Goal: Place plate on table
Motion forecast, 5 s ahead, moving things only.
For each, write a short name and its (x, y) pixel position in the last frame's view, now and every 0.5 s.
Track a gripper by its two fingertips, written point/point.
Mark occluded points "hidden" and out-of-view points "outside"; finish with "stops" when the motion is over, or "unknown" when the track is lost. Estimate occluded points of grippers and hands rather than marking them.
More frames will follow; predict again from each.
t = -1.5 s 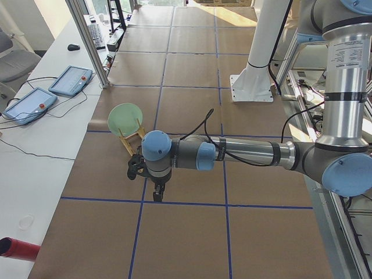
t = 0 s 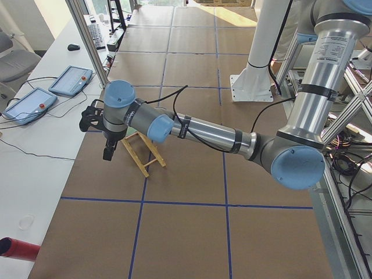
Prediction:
light green plate: (125, 120) (125, 120) (125, 120) (125, 120) (125, 120) (120, 105) (115, 90) (126, 88) (149, 95) (173, 102) (184, 107)
black robot gripper: (106, 160)/(109, 156) (109, 146)/(112, 142) (112, 131)/(115, 128) (114, 121)/(117, 118) (114, 120)/(116, 119) (111, 104)/(113, 102) (108, 88)/(109, 86) (120, 83)/(121, 82) (143, 89)/(144, 87) (167, 95)/(168, 93) (179, 97)/(179, 95)

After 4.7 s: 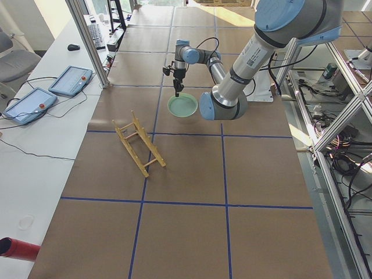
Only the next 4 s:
black robot gripper: (177, 97)/(177, 95) (180, 97)/(180, 94) (179, 99)/(180, 95) (152, 114)/(151, 111) (154, 159)/(155, 156) (156, 205)/(158, 201) (157, 212)/(159, 208) (157, 210)/(158, 206) (156, 207)/(158, 202)

